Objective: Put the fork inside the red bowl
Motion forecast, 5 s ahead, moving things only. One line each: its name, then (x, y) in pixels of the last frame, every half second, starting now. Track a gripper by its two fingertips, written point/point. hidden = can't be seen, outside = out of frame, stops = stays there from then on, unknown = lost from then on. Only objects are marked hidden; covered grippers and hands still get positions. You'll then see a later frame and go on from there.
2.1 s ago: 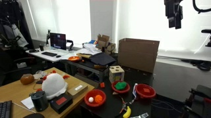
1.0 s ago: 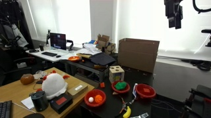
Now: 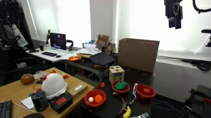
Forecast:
gripper: (177, 29)/(171, 27) (177, 29)/(171, 28) (160, 36)/(153, 35) (139, 47)/(131, 47) (130, 56)/(122, 56) (126, 64)/(119, 66) (123, 72)/(117, 75) (124, 80)/(118, 84) (127, 87)/(120, 91) (130, 93)/(121, 97) (134, 96)/(123, 99)

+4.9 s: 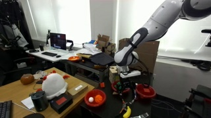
silver fork: (134, 99) (134, 99) (134, 99) (134, 99) (134, 99) (134, 99) (134, 99) (133, 99) (132, 97) (128, 93) (120, 88)
gripper: (133, 96)/(123, 98) (138, 98)/(126, 99) (138, 101)/(126, 99) (140, 103)/(129, 100) (137, 100)/(126, 96) (137, 101)/(127, 97) (141, 105)/(131, 101) (137, 105)/(132, 102) (134, 103)/(132, 102) (127, 97)/(125, 96) (120, 90)/(119, 90)

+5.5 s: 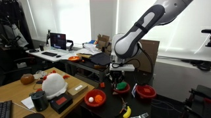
silver fork: (112, 84) (108, 81) (106, 86) (103, 91) (101, 97) (101, 99) (102, 97) (99, 95) (97, 95) (98, 100) (99, 101)
small white ball: (91, 100) (91, 100) (91, 100) (91, 100) (91, 100) (91, 100) (91, 99) (92, 98) (92, 98) (93, 97) (95, 96)
gripper: (115, 88)/(113, 88) (110, 84)/(108, 84) (107, 87)/(106, 88) (107, 93)/(106, 93) (105, 98)/(104, 99) (105, 101)/(104, 102) (106, 98)/(105, 99) (103, 97)/(103, 98) (100, 96)/(99, 97) (102, 97)/(99, 100) (104, 92)/(98, 99)

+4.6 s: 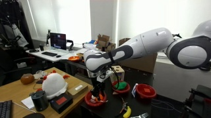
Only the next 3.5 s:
gripper: (103, 96)/(99, 100) (105, 91)/(98, 97) (107, 78)/(100, 82) (110, 72)/(102, 76) (113, 70)/(104, 74) (112, 67)/(104, 69) (112, 60)/(104, 63) (115, 56)/(108, 58)

